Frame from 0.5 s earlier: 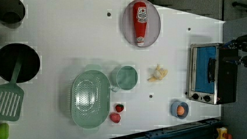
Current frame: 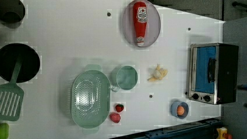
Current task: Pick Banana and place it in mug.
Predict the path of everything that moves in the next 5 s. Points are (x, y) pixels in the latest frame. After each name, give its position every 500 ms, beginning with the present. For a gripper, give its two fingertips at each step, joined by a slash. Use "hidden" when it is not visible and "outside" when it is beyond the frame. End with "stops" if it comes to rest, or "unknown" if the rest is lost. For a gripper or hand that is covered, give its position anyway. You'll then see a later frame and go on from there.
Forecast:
peeled toy banana: (158, 74) (158, 74) (158, 74) (158, 74) (158, 74) (165, 75) (188, 77) (211, 79) (180, 87) (143, 84) (132, 81)
black robot gripper: (237, 87)/(244, 105) (212, 80)/(219, 96) (187, 73)/(194, 87) (162, 66)/(170, 78) (158, 69)/(164, 77) (164, 72)/(169, 78) (186, 73)/(192, 81) (209, 73)/(215, 84) (178, 81)/(186, 91) (142, 79)/(149, 88) (132, 76)/(138, 86)

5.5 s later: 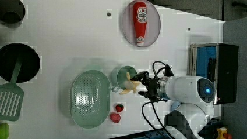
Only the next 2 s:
peeled toy banana: (130, 84) (123, 78) stops
black robot gripper: (130, 79)/(138, 93) (142, 71)/(151, 89) (196, 66)/(206, 86) (227, 62)/(234, 82) outside

